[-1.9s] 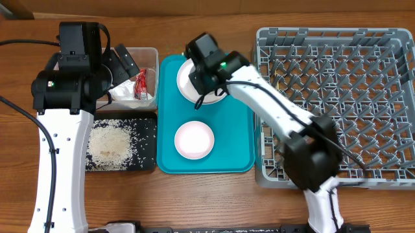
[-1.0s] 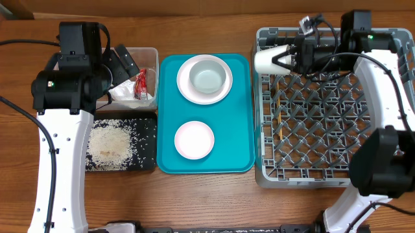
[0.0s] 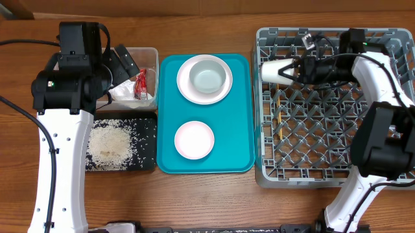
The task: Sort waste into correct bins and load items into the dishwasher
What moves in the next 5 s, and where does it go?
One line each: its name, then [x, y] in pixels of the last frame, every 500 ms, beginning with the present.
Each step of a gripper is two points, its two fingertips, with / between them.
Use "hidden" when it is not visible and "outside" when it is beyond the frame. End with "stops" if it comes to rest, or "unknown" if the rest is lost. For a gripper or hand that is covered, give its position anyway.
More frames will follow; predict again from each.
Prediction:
white cup: [278, 71] [285, 67] [281, 72] [280, 72] [278, 70] [281, 70] [289, 73] [292, 74] stops
robot's right gripper: [279, 73]/[279, 73] [284, 75]/[284, 75] [285, 76]/[285, 76] [284, 79]/[284, 79] [283, 77]/[283, 77] [286, 80]/[287, 79] [289, 88]/[290, 86] [312, 87]/[312, 88] [332, 62]/[334, 64] [281, 79]/[291, 78] [188, 154]/[216, 138]

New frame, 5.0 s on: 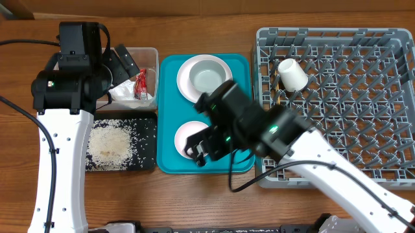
pink bowl: [194, 140] [194, 140] [194, 140] [199, 143] [207, 143] [209, 143] [212, 146] [219, 150] [216, 111] [288, 96] [287, 118]
robot's right gripper: [188, 154]/[216, 138] [182, 172]/[186, 169] [183, 161]/[192, 154] [188, 163]/[196, 157] [201, 161]/[206, 158] [198, 163]/[205, 157] [201, 165]/[205, 162] [205, 163]/[205, 163] [214, 99]/[214, 99] [298, 92]/[298, 92] [296, 111]/[296, 111]

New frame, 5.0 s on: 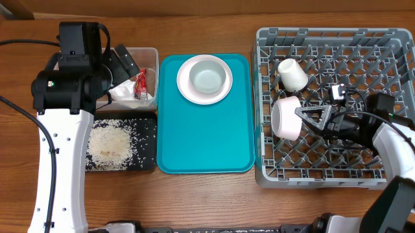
pink bowl: [287, 118] [292, 120] [300, 128] [309, 135] stops
robot's right gripper: [296, 111]/[296, 111] [300, 113]/[300, 114] [310, 123]/[311, 131] [332, 110]/[337, 119] [310, 108]/[319, 113] [239, 109]/[248, 108] [205, 120]/[221, 116] [221, 82]/[236, 80] [199, 88]/[199, 88] [198, 98]/[198, 98] [203, 102]/[203, 102]

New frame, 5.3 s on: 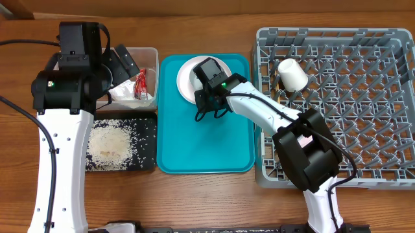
grey bowl: [207, 76] [213, 95] [213, 113] hidden hidden hidden [218, 115] [220, 115] hidden hidden hidden
pale pink plate: [204, 80] [211, 103] [213, 120] stops
robot's right gripper: [205, 103]/[205, 103] [216, 127]/[219, 126] [213, 145]/[217, 144] [198, 126]/[211, 121] [192, 121]/[205, 116] [194, 127]/[206, 122] [204, 132]/[211, 128] [208, 130]/[212, 128] [207, 129]/[211, 127] [206, 128]/[210, 126] [209, 132]/[213, 130]

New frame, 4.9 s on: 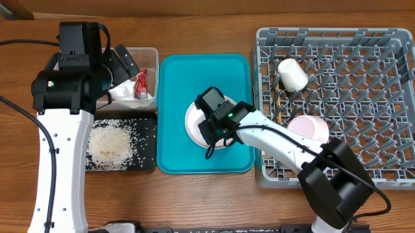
grey bowl: hidden hidden hidden [200, 102] [246, 89] [276, 90] [274, 95] [279, 99] [282, 102] hidden [282, 102]
robot's right gripper: [208, 131]/[212, 129] [210, 133]/[214, 131] [214, 134]/[215, 134] [191, 119]/[191, 119] [266, 65]/[266, 65] [280, 89]/[280, 89] [277, 93]/[277, 93] [299, 89]/[296, 96] [324, 81]/[333, 98] [266, 96]/[296, 95] [204, 127]/[204, 127]

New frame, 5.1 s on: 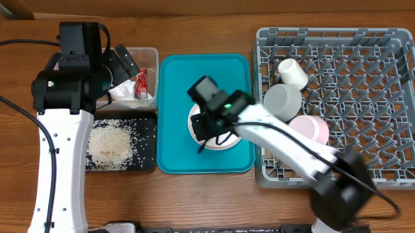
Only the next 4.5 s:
pale pink plate: [217, 122] [217, 122] [197, 142] [197, 142] [197, 142] [196, 142] [219, 84] [327, 69] [346, 77] [338, 87]
robot's right gripper: [202, 130]/[202, 130] [201, 142]/[201, 142] [178, 161]/[180, 160] [205, 128]/[215, 126] [216, 137]/[228, 134] [221, 136]/[222, 136] [243, 84]/[244, 84] [380, 49]/[380, 49] [385, 75]/[385, 75] [370, 84]/[370, 84]

